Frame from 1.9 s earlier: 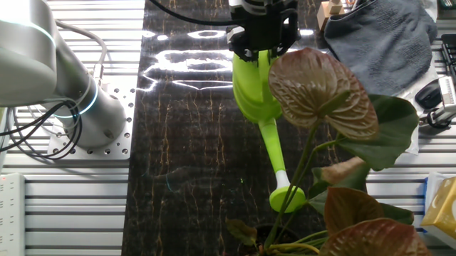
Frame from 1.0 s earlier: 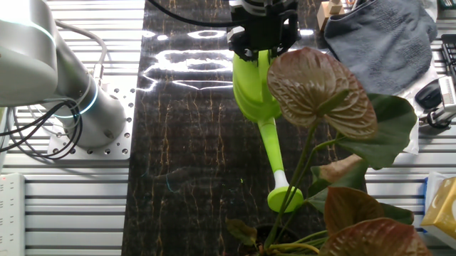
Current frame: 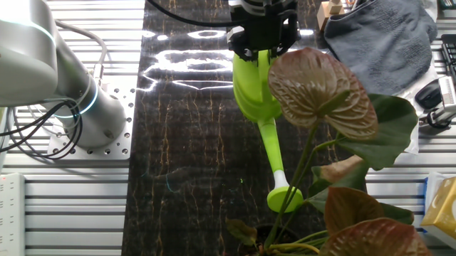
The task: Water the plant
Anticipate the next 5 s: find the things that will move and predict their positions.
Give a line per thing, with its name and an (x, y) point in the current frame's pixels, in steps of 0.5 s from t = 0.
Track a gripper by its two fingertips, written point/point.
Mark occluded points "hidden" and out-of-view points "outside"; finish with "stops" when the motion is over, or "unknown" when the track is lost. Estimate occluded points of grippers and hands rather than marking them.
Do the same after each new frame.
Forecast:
green watering can: (264, 113) (264, 113) (264, 113) (264, 113) (264, 113) (265, 112) (269, 112) (272, 112) (274, 113) (276, 115) (278, 117)
gripper: (257, 62)/(266, 60) (258, 62)/(266, 61) (258, 62)/(266, 60) (257, 62)/(266, 60) (257, 62)/(266, 60) (260, 62)/(268, 61) (262, 61)/(270, 60) (263, 62)/(271, 60) (265, 65)/(274, 63) (268, 67)/(277, 65) (271, 70)/(280, 68)

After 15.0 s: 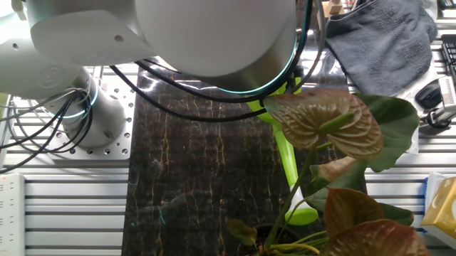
green watering can: (279, 119) (279, 120) (278, 121) (276, 123) (275, 123) (276, 122) (276, 122) (275, 123) (274, 124) (271, 127) (270, 128)

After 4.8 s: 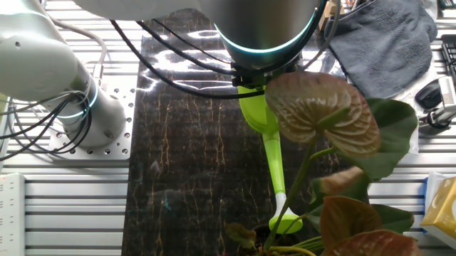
green watering can: (269, 128) (270, 127) (271, 127) (272, 125) (274, 123) stops

